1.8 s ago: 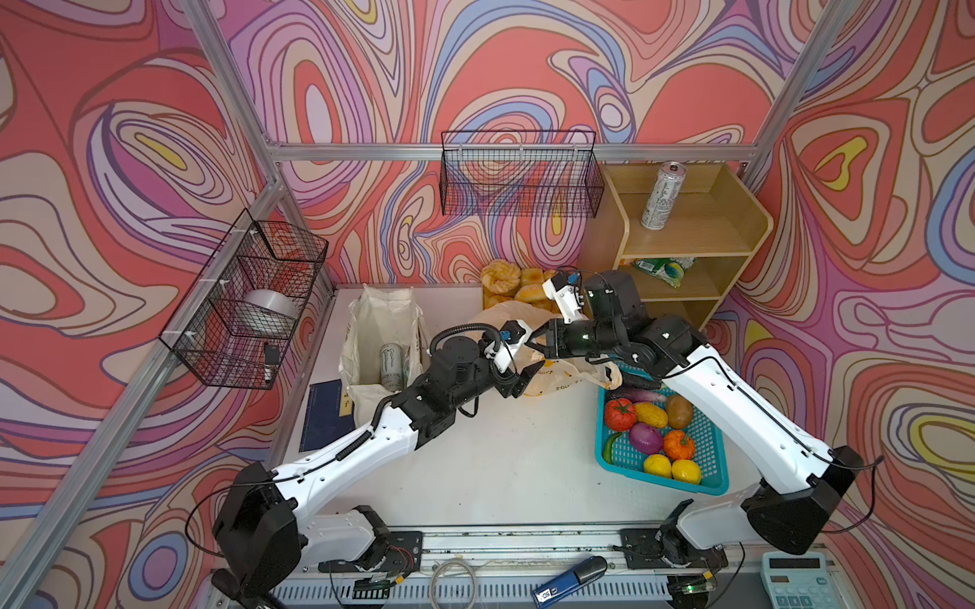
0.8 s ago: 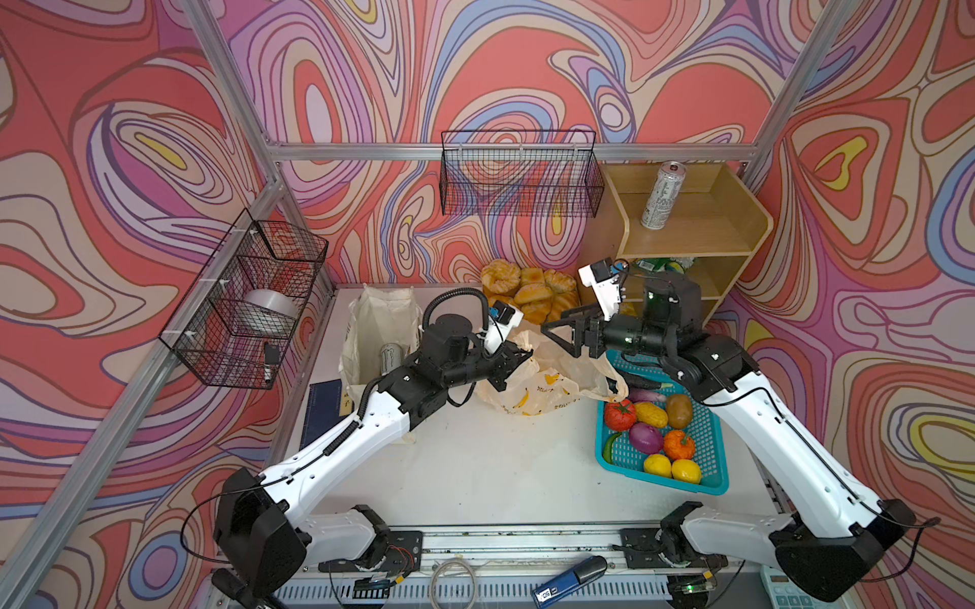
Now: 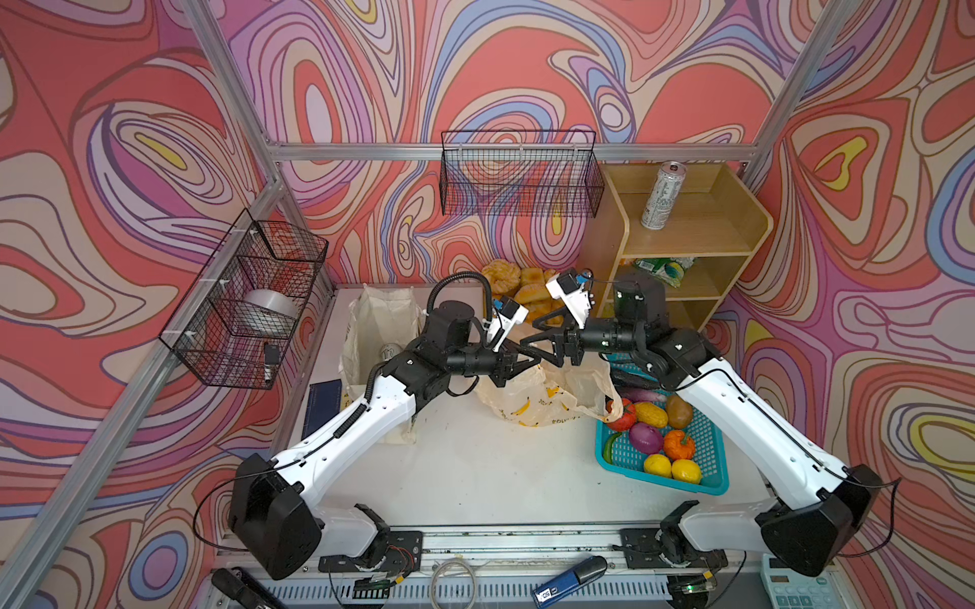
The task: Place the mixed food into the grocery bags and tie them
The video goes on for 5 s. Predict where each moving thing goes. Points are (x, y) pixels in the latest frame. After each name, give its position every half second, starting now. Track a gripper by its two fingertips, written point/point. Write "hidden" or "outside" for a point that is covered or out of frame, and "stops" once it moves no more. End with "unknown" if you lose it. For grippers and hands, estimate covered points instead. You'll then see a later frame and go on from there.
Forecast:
banana-print plastic bag: (547, 384) (547, 384) (547, 385) (540, 404) (543, 407) (541, 398) (536, 370) (529, 362) (525, 360) (524, 358) (542, 364)
robot's left gripper: (539, 358)/(539, 358) (538, 354)/(542, 357) (497, 334)/(520, 355) (513, 324)/(534, 348) (533, 333)/(547, 347) (529, 328)/(529, 328) (514, 297)/(514, 297) (500, 302)/(500, 302) (496, 303)/(496, 303) (489, 310)/(489, 310) (506, 320)/(506, 320)
robot's right gripper: (521, 343)/(532, 324) (525, 337)/(526, 336) (522, 326)/(522, 326) (513, 328)/(513, 328) (510, 327)/(510, 327) (530, 302)/(537, 295) (563, 338)/(584, 337) (579, 370)/(608, 371) (581, 365)/(610, 366) (586, 369)/(608, 370) (593, 307)/(594, 307)

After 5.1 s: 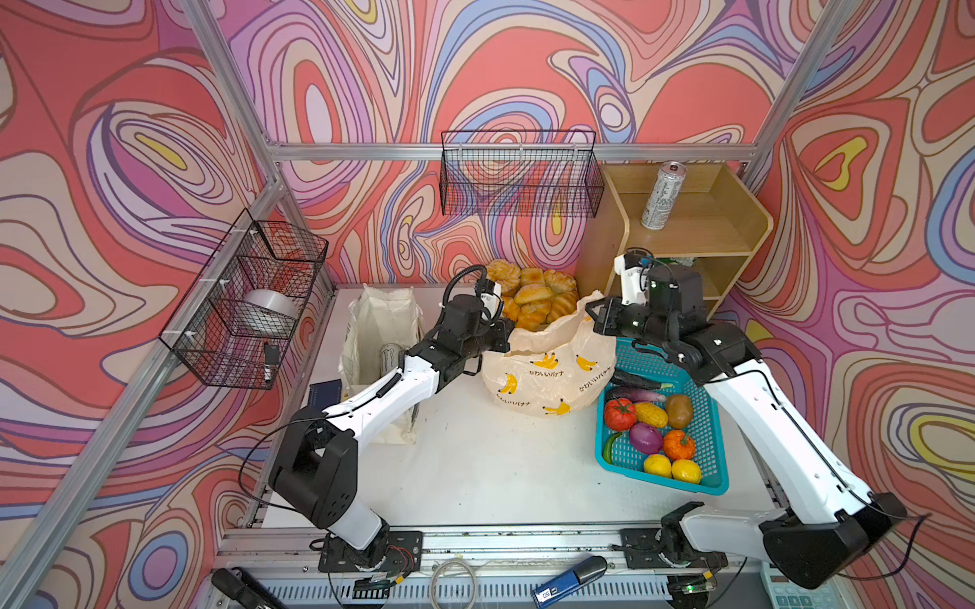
robot's left gripper: (513, 323)/(513, 323) (535, 338)/(535, 338) (526, 341)/(526, 341) (527, 340)/(541, 346) (516, 337)/(538, 347) (519, 340)/(539, 352) (518, 348)/(537, 361) (510, 347)/(532, 363) (495, 345)/(519, 366) (478, 346)/(503, 366) (467, 333)/(495, 351)
robot's right gripper: (587, 307)/(588, 307) (577, 339)/(580, 339) (580, 321)/(599, 319) (585, 321)/(614, 315) (555, 318)/(578, 313) (532, 318)/(549, 315) (516, 323)/(529, 322) (507, 342)/(519, 342) (506, 339)/(519, 339) (505, 323)/(521, 322) (547, 310)/(571, 307)

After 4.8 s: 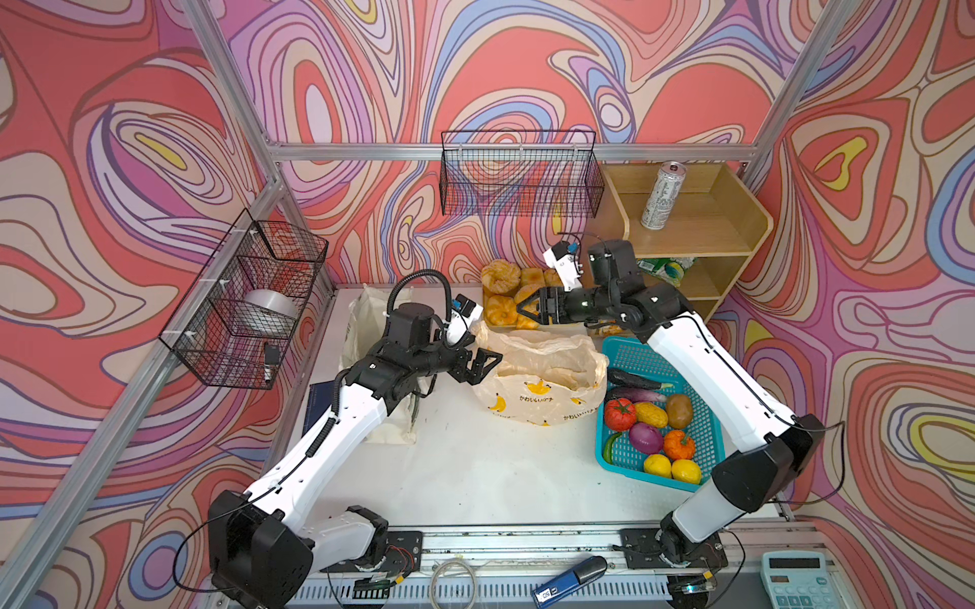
banana-print plastic bag: (539, 378) (537, 377) (536, 375) (533, 367) (523, 356) (517, 362) stops
robot's left gripper: (475, 339)/(500, 357) (461, 323)/(493, 342) (476, 317)/(494, 330) (490, 319)/(490, 320) (508, 312)/(508, 312) (518, 300)/(518, 300) (513, 305)/(527, 306) (487, 284)/(517, 285) (466, 330)/(495, 335) (496, 325)/(523, 334) (489, 326)/(518, 337)
robot's right gripper: (518, 308)/(537, 307) (577, 325)/(606, 320) (591, 370)/(616, 365) (586, 333)/(587, 333) (518, 324)/(519, 323) (505, 336)/(505, 336) (504, 338)/(505, 338) (510, 335)/(510, 335) (513, 329)/(528, 324) (547, 306)/(567, 302) (536, 293)/(555, 292)

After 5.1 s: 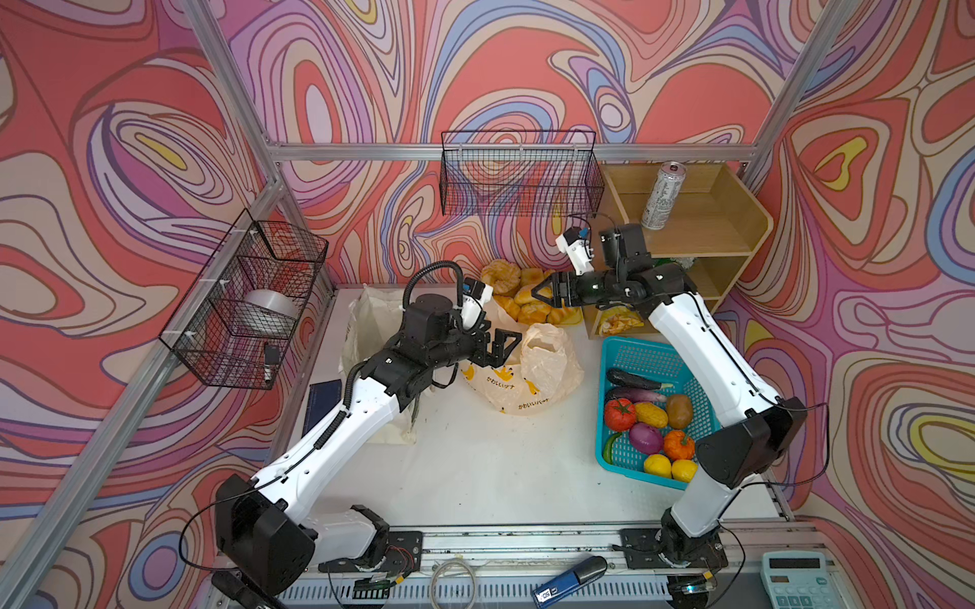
robot's left gripper: (492, 324)/(520, 336) (519, 336)/(541, 349) (524, 351)/(525, 351) (525, 347)/(526, 347) (527, 348)/(527, 349) (525, 347)/(525, 347) (524, 354)/(524, 355) (529, 360)/(530, 360) (530, 360)/(530, 360) (513, 341)/(513, 341) (498, 338)/(498, 338)
robot's right gripper: (534, 292)/(553, 291) (526, 292)/(543, 291) (512, 289)/(529, 289) (489, 281)/(507, 280) (467, 299)/(482, 298) (483, 294)/(484, 294) (489, 284)/(502, 281) (459, 295)/(473, 286) (466, 294)/(466, 294) (500, 290)/(500, 290) (501, 302)/(502, 302)

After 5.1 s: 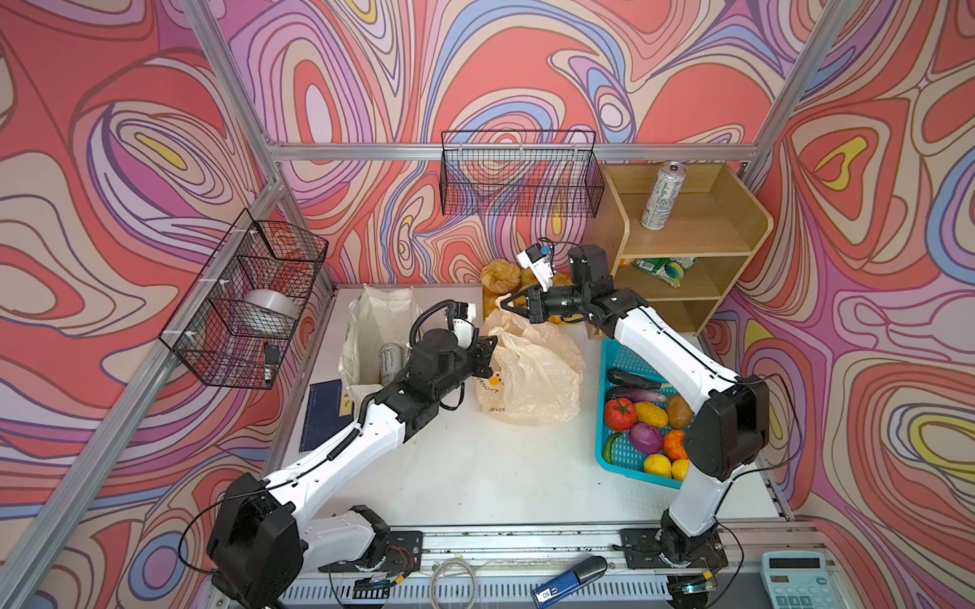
robot's left gripper: (495, 338)/(495, 338) (495, 333)/(495, 333) (500, 329)/(500, 329) (502, 327)/(502, 327) (504, 331)/(504, 331) (515, 325)/(515, 325) (530, 324)/(530, 324) (522, 323)/(540, 324) (486, 315)/(515, 317) (479, 339)/(510, 349) (490, 338)/(519, 352)
robot's right gripper: (502, 304)/(502, 304) (505, 322)/(505, 321) (502, 347)/(502, 347) (500, 362)/(501, 361) (504, 362)/(504, 362) (507, 354)/(507, 354) (503, 356)/(504, 356) (508, 348)/(508, 348) (507, 342)/(507, 341) stops

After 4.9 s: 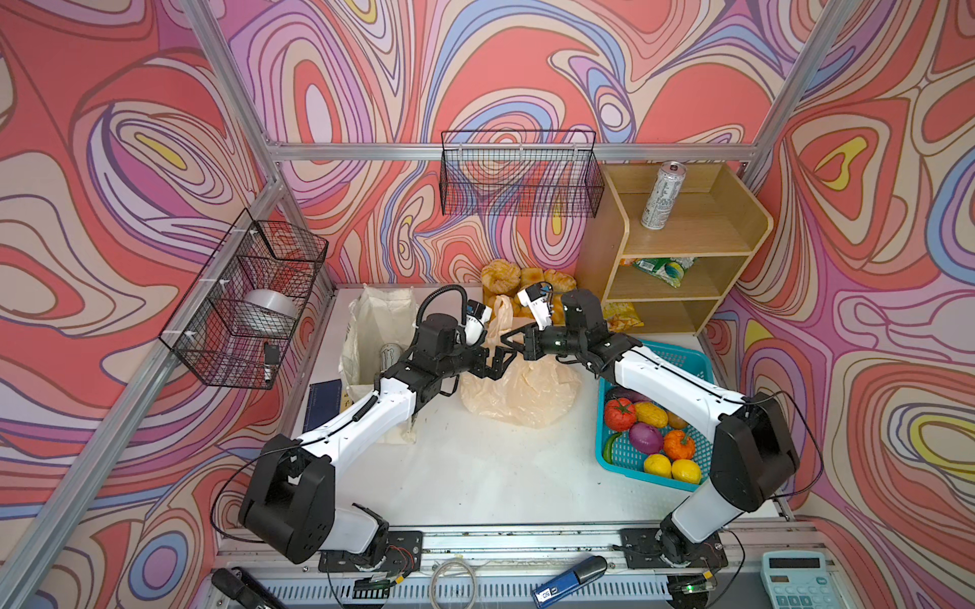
robot's left gripper: (486, 339)/(515, 352) (504, 336)/(525, 348) (514, 338)/(520, 341) (516, 339)/(517, 339) (526, 345)/(526, 345) (527, 347)/(527, 347) (520, 343)/(520, 343) (515, 330)/(515, 330) (514, 345)/(521, 347) (511, 353)/(527, 364) (507, 345)/(526, 357)
robot's right gripper: (502, 338)/(502, 338) (500, 331)/(500, 331) (499, 329)/(500, 329) (519, 308)/(531, 307) (515, 298)/(527, 298) (504, 310)/(511, 311) (517, 307)/(517, 308) (527, 328)/(527, 328) (528, 346)/(528, 346) stops

